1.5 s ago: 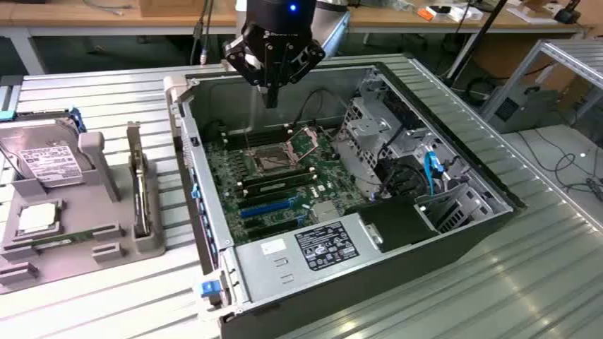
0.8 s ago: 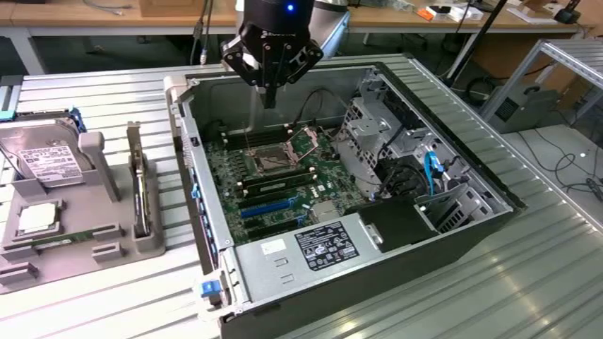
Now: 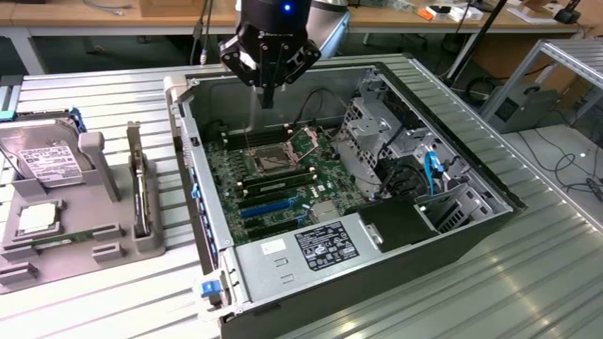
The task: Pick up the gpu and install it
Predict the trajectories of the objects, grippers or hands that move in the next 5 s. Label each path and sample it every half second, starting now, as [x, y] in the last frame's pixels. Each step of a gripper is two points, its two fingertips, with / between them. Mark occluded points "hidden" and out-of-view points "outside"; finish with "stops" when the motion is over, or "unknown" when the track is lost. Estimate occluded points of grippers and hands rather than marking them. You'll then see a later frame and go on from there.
gripper: [266, 104]/[265, 104] [264, 104]/[264, 104] [263, 104]/[262, 104] [261, 104]/[261, 104] [260, 104]/[260, 104] [259, 104]/[258, 104] [258, 104]/[257, 105] [257, 105]/[256, 105] [255, 105]/[254, 105] stops

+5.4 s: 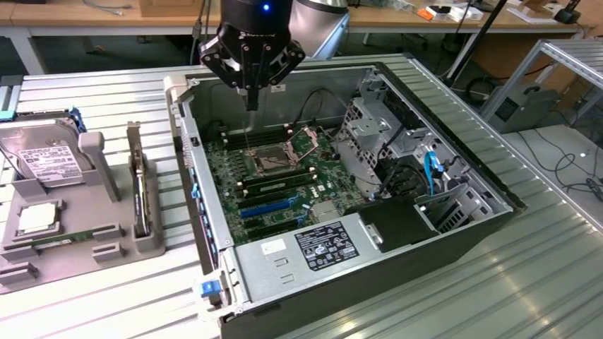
gripper: [251, 105]/[250, 105] [250, 105]/[250, 105] [249, 106]/[248, 106] [247, 106]/[246, 106] [246, 106]/[246, 106] [245, 106]/[244, 106] [243, 106]/[242, 106] [240, 107]/[240, 107] stops

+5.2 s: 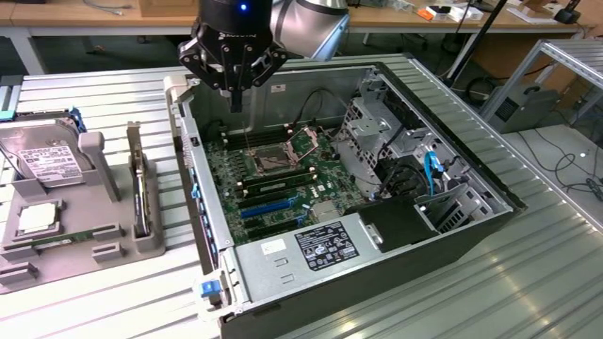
gripper: [235, 107]/[235, 107] [234, 107]/[233, 107] [232, 107]/[232, 107] [229, 108]/[229, 108] [226, 108]/[225, 108] [221, 109]/[221, 109] [218, 109]/[218, 109] [214, 110]/[214, 110] [212, 110]/[211, 110] [208, 110]/[208, 110] [204, 111]/[204, 111]

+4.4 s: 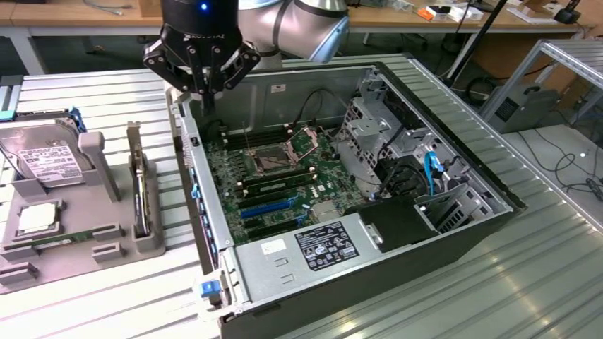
gripper: [209, 110]/[209, 110] [205, 111]/[204, 111] [201, 111]/[201, 111] [197, 111]/[197, 112] [194, 112]/[193, 112] [190, 112]/[190, 112] [186, 113]/[186, 113] [183, 113]/[182, 113] [177, 114]/[177, 114] [171, 114]/[171, 115] [168, 115]/[168, 115]

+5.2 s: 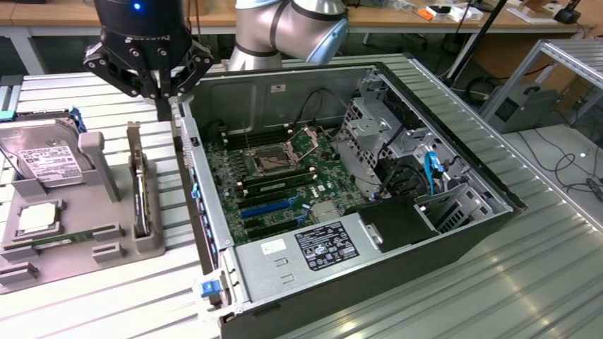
gripper: [166, 115]/[166, 115] [158, 116]/[158, 116] [157, 116]/[157, 116] [157, 116]/[157, 116] [157, 116]/[157, 116] [166, 115]/[148, 117] [171, 115]/[143, 117] [170, 115]/[142, 117] [166, 116]/[138, 118] [163, 117]/[135, 120] [160, 119]/[132, 121]

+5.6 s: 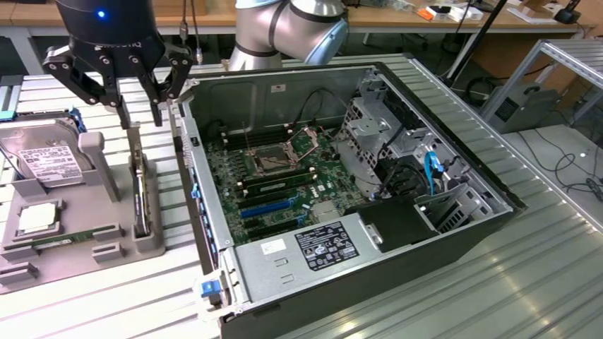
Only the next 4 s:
gripper: [157, 120]/[128, 123] [154, 121]/[126, 124] [151, 123]/[122, 125] [148, 124]/[119, 126] [145, 125]/[116, 127] [142, 126]/[113, 128] [140, 126]/[111, 129] [137, 127]/[108, 130] [134, 128]/[105, 131]

